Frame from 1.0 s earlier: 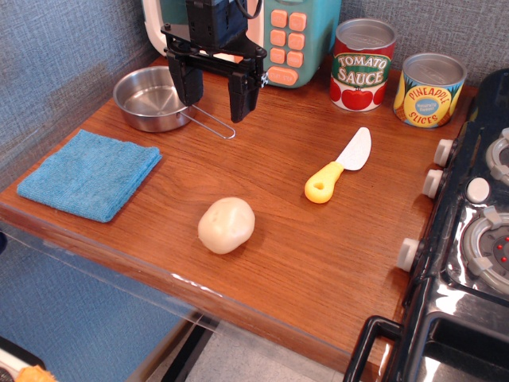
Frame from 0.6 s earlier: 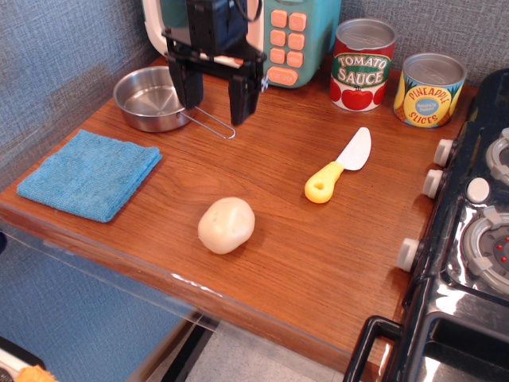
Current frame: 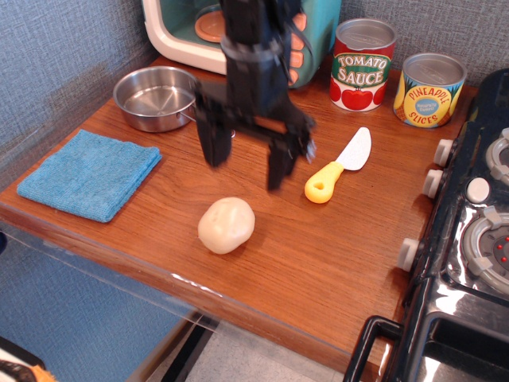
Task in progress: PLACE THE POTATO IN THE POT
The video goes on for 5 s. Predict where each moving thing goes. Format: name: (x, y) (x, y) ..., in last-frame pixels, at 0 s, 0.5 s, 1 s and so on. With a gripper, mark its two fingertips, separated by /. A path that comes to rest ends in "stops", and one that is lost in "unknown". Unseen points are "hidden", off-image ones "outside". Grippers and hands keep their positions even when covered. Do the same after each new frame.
beige potato: (227, 225) (225, 224) (217, 218) (207, 189) (198, 143) (189, 98) (150, 68) (138, 74) (156, 74) (159, 86) (162, 97)
black robot gripper: (216, 166)/(274, 189) (186, 229)/(245, 252) (183, 229)/(243, 240) (180, 200)/(236, 209) (175, 154)/(226, 165) (171, 107)/(217, 122) (138, 77)/(178, 90) (125, 82)/(162, 95) (142, 82)/(179, 95) (145, 68)/(186, 80) (147, 53)/(192, 64)

